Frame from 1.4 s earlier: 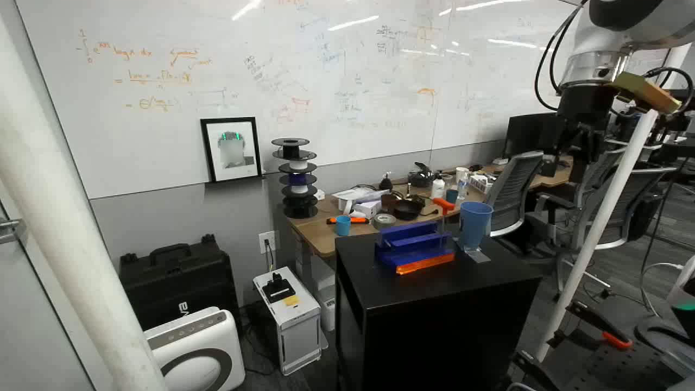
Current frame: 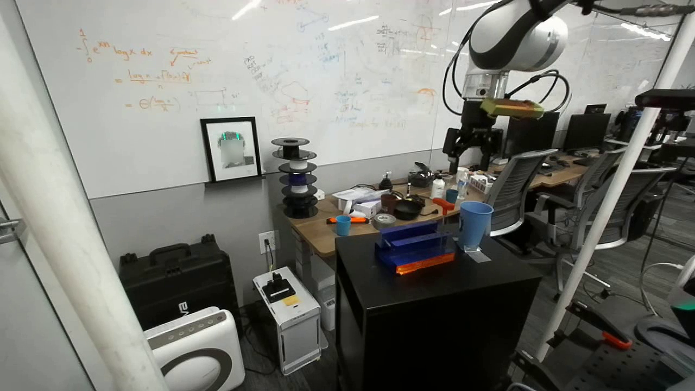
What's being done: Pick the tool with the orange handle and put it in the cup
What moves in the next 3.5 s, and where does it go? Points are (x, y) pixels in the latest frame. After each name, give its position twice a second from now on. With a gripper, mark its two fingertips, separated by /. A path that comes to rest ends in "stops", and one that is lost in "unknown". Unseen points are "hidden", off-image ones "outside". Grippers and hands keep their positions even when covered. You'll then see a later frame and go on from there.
orange T-handle hex key: (443, 215) (443, 215) (443, 216) (442, 211) (446, 190) (474, 172) (490, 178) (485, 193)
gripper: (483, 171)/(455, 173) (467, 198)/(441, 203) (450, 215)/(433, 220) (444, 212)/(439, 213) (446, 190)/(441, 191) (477, 160)/(471, 161) (498, 170)/(493, 171) (491, 188)/(480, 190)

